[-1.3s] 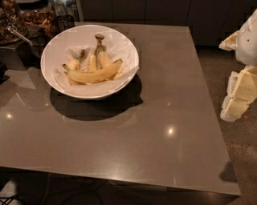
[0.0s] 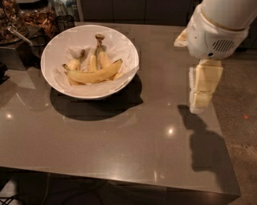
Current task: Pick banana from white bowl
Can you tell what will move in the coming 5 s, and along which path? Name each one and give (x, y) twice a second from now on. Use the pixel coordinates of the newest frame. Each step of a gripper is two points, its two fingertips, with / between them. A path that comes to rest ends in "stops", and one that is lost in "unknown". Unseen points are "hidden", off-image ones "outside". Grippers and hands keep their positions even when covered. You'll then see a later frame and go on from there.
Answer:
robot gripper: (196, 111)/(175, 44) (180, 106)/(160, 38) (152, 96)/(128, 31) (134, 88)/(108, 27) (127, 83)/(102, 25) (114, 77)/(98, 34) (104, 74)/(94, 41) (98, 76)/(90, 48) (98, 80)/(91, 54) (98, 84)/(92, 61) (97, 83)/(93, 67)

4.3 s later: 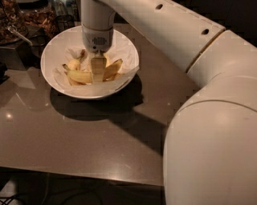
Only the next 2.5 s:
yellow banana: (94, 75) (94, 75) (94, 75) (96, 71) (98, 67) (100, 65)
robot gripper: (98, 84)/(92, 59) (97, 83)/(93, 65) (97, 83)/(94, 70) (100, 81)/(97, 67) (103, 78)/(100, 64) (106, 76)/(102, 62)

